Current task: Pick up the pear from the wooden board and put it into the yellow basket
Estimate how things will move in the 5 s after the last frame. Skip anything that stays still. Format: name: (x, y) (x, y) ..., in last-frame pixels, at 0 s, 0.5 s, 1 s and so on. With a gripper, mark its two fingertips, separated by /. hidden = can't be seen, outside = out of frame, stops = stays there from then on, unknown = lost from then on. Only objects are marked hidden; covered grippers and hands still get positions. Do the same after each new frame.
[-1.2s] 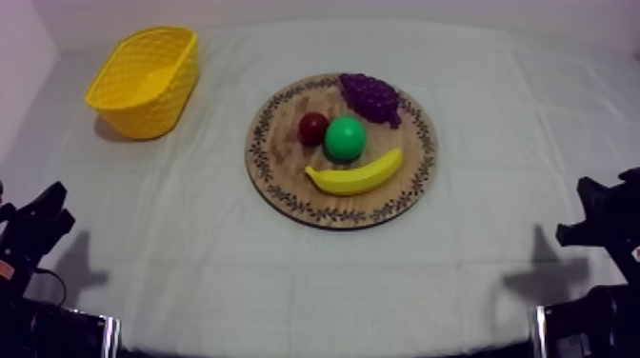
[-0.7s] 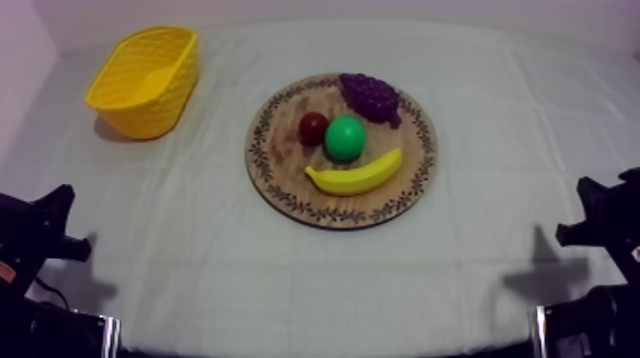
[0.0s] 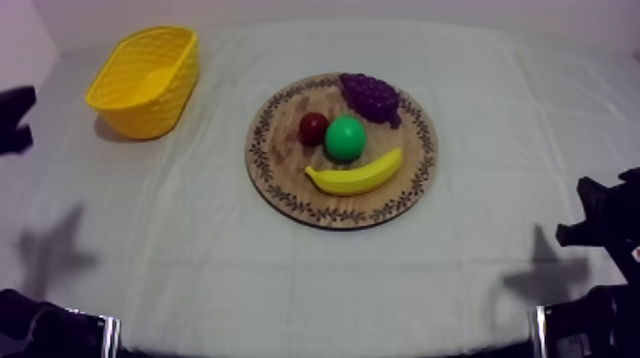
green toy pear: (345, 138) (345, 138) (345, 138) (345, 138) (345, 138) (347, 140) (351, 141) (327, 93) (260, 31) (141, 33) (142, 75)
robot's left gripper: (34, 106)/(34, 106) outside (266, 46)/(266, 46) (282, 105)/(320, 115) (276, 112)/(344, 129) (299, 130)/(357, 136) (323, 149)/(369, 155) (322, 121)/(363, 126) (232, 41)/(278, 35) (126, 57)/(165, 47) (122, 90)/(158, 82)

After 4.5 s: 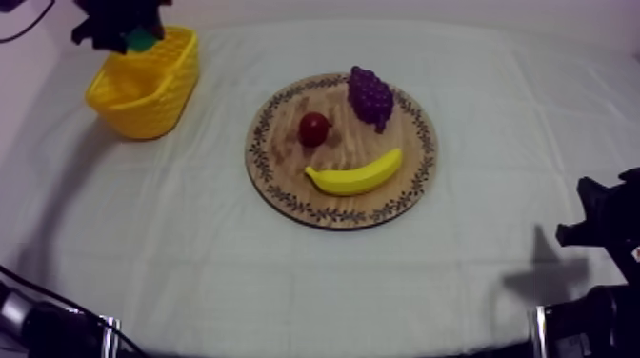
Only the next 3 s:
green toy pear: (141, 33) (142, 75) (143, 108) (144, 109) hidden hidden (140, 107)
robot's left gripper: (126, 57)/(165, 47) (122, 90)/(158, 82) (134, 94)/(172, 88) (138, 62)/(140, 61) (86, 98)/(86, 98) (61, 197)/(61, 197) (64, 193)/(64, 193)

